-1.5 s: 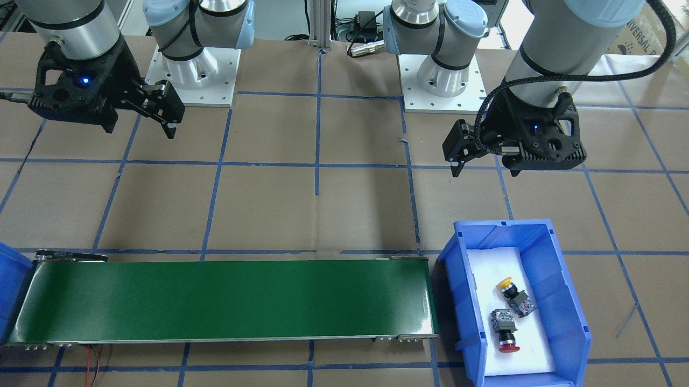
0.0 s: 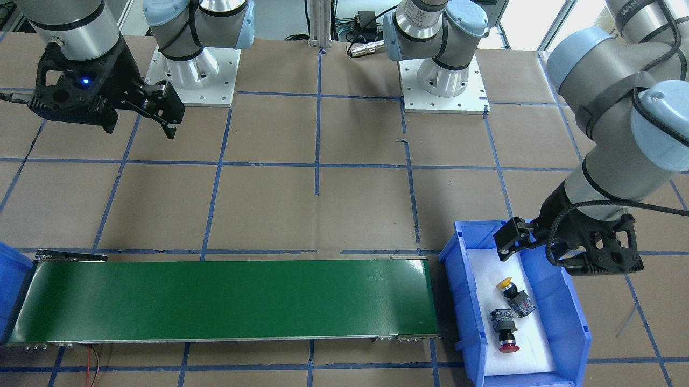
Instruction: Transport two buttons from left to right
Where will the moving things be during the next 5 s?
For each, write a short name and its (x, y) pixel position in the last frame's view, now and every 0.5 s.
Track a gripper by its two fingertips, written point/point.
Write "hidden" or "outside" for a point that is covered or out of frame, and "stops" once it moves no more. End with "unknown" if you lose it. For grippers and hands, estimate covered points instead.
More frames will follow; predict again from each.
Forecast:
red-capped push button: (504, 329) (504, 329) (504, 329) (504, 329) (504, 329) (504, 329) (504, 329) (504, 329) (504, 329) (513, 321) (521, 306)
robot's left gripper: (550, 254)/(501, 257) (545, 299)/(499, 301) (534, 317)/(491, 317) (522, 326)/(492, 325) (515, 329)/(486, 328) (515, 331)/(486, 330) (519, 333)/(490, 331) (519, 337)/(490, 336) (516, 336)/(489, 335) (514, 337)/(500, 336) (532, 308)/(516, 308)

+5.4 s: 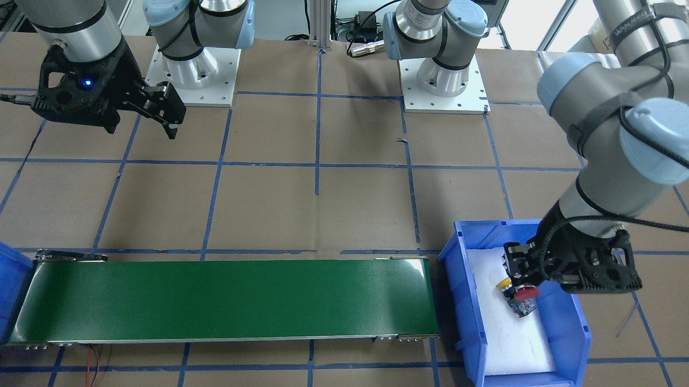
red-capped push button: (522, 276) (468, 286) (415, 295) (383, 304) (375, 309) (368, 309) (362, 309) (355, 309) (346, 309) (338, 309) (331, 309)
robot's left gripper: (510, 270)/(493, 270) (440, 274)/(422, 274) (402, 301)/(386, 301) (395, 305)/(377, 305) (432, 308)/(387, 308) (545, 318)/(492, 318) (585, 308)/(531, 306) (562, 306)/(512, 302) (576, 288)/(529, 295) (572, 279)/(533, 300) (553, 281)/(523, 304)

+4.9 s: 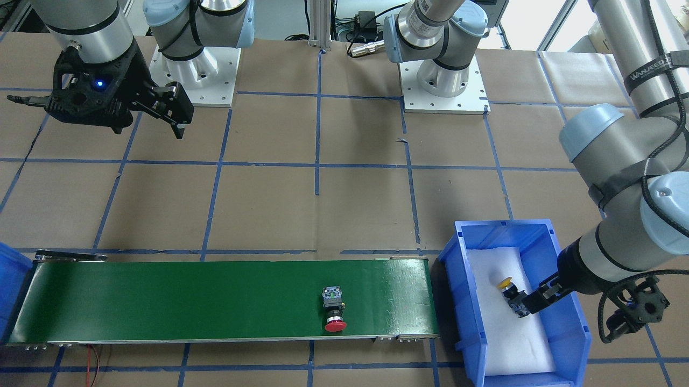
red-capped push button: (333, 309) (325, 309) (317, 309) (310, 309) (302, 309) (294, 309) (286, 309) (279, 309) (272, 309) (264, 310) (256, 310)
yellow-capped push button: (517, 298) (517, 298) (517, 298) (517, 298) (517, 298) (514, 298) (509, 298) (520, 288) (531, 277) (508, 277) (466, 283)
robot's left gripper: (559, 281)/(526, 305) (538, 279)/(510, 300) (529, 277)/(501, 296) (522, 273)/(496, 292) (520, 277)/(494, 294) (516, 283)/(491, 299) (505, 285)/(494, 293) (515, 281)/(504, 288) (530, 261)/(518, 269) (500, 252)/(486, 260) (445, 255)/(430, 262)
robot's right gripper: (179, 134)/(123, 130) (179, 135)/(124, 130) (179, 135)/(124, 131) (181, 137)/(126, 132) (181, 137)/(127, 132) (182, 137)/(128, 133) (182, 138)/(127, 134) (182, 149)/(128, 145) (189, 209)/(135, 206) (214, 261)/(163, 263) (244, 275)/(196, 280)

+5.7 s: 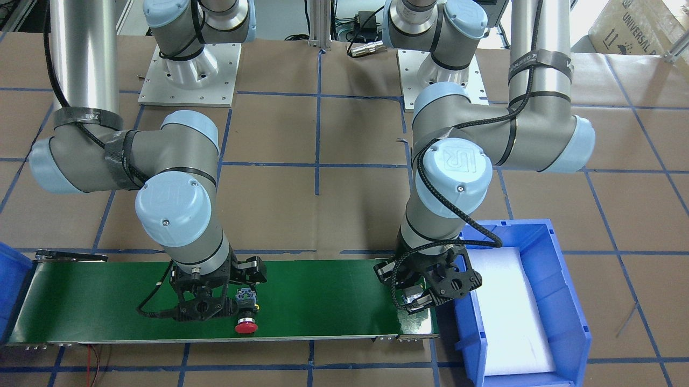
red-capped push button: (245, 310) (238, 310) (228, 309) (177, 301) (132, 295) hidden hidden hidden hidden hidden hidden
yellow-capped push button: (408, 291) (401, 301) (394, 311) (386, 311) (379, 311) (373, 311) (366, 311) (358, 311) (350, 311) (344, 311) (336, 311)
robot's left gripper: (409, 282)/(394, 288) (403, 294)/(388, 300) (401, 299)/(386, 305) (418, 290)/(377, 308) (459, 282)/(415, 300) (503, 235)/(452, 248) (496, 224)/(445, 233) (515, 187)/(462, 196) (523, 199)/(472, 208) (525, 203)/(473, 211) (525, 172)/(473, 181)
robot's right gripper: (252, 288)/(205, 293) (253, 298)/(206, 303) (251, 301)/(215, 305) (229, 300)/(209, 303) (139, 286)/(117, 292) (12, 262)/outside outside outside outside outside outside

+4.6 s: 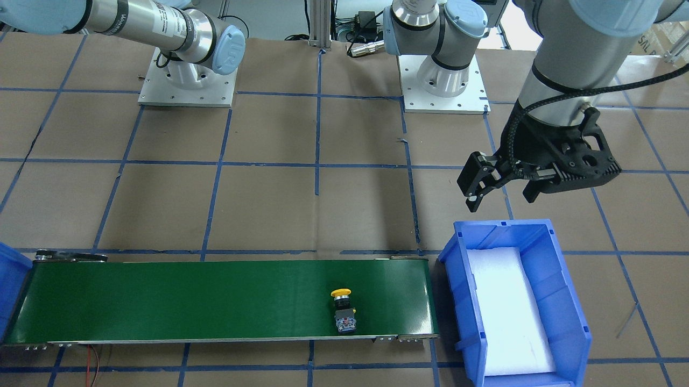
yellow-capped push button: (343, 311) (335, 311) (328, 312) (321, 312) (314, 312) (307, 312) (300, 312) (293, 313) (286, 313) (279, 313) (272, 313)
robot's left gripper: (524, 197)/(472, 206) (526, 169)/(475, 178) (520, 154)/(471, 164) (521, 146)/(471, 155) (524, 132)/(471, 137) (524, 126)/(472, 131) stops
robot's right gripper: outside outside outside outside (57, 307)/outside (128, 314)/(73, 349) (169, 316)/(114, 343) (189, 316)/(136, 339) (221, 315)/(170, 337) (254, 311)/(206, 327) (268, 312)/(220, 321)

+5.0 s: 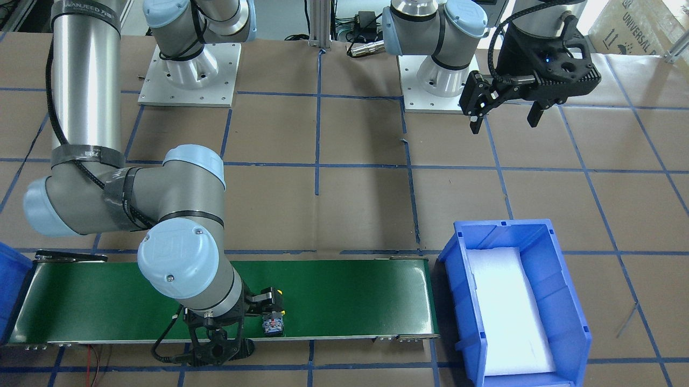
yellow-capped push button: (272, 313) (266, 313) (260, 313) (229, 312) (171, 311) (114, 309) (82, 309) hidden hidden hidden hidden
robot's right gripper: (268, 312)/(220, 321) (270, 313)/(222, 321) (271, 316)/(223, 324) (270, 322)/(226, 331) (255, 324)/(234, 330) (180, 324)/(157, 331) (52, 312)/(26, 322) outside outside outside outside

